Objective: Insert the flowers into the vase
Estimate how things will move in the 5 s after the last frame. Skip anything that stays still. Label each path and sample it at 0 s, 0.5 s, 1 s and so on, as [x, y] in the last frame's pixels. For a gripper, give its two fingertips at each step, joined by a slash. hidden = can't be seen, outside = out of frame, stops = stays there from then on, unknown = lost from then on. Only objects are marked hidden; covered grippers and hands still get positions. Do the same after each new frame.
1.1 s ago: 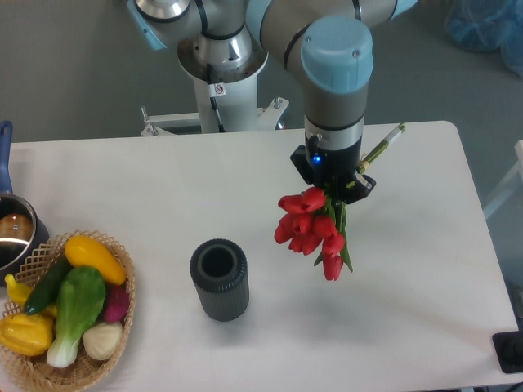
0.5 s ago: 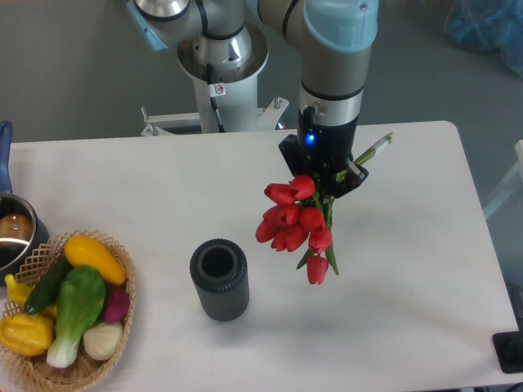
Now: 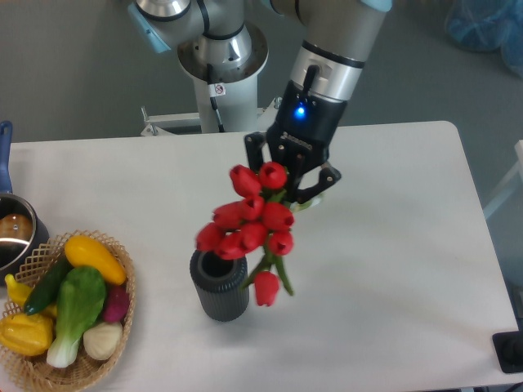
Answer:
red tulip bouquet: [253, 228] [198, 206] [190, 203] [195, 204] [200, 205] [203, 218] [206, 230] [209, 240] [211, 250] [214, 261] [210, 260]
gripper: [270, 217]/[270, 217] [202, 209]/[202, 209] [187, 205]/[187, 205] [191, 215]/[191, 215] [203, 217]/[203, 217] [206, 226]/[206, 226] [209, 238]/[209, 238] [211, 251]/[210, 249] [217, 264]/[214, 260] [229, 274]/[209, 252] [264, 278]/[226, 242]

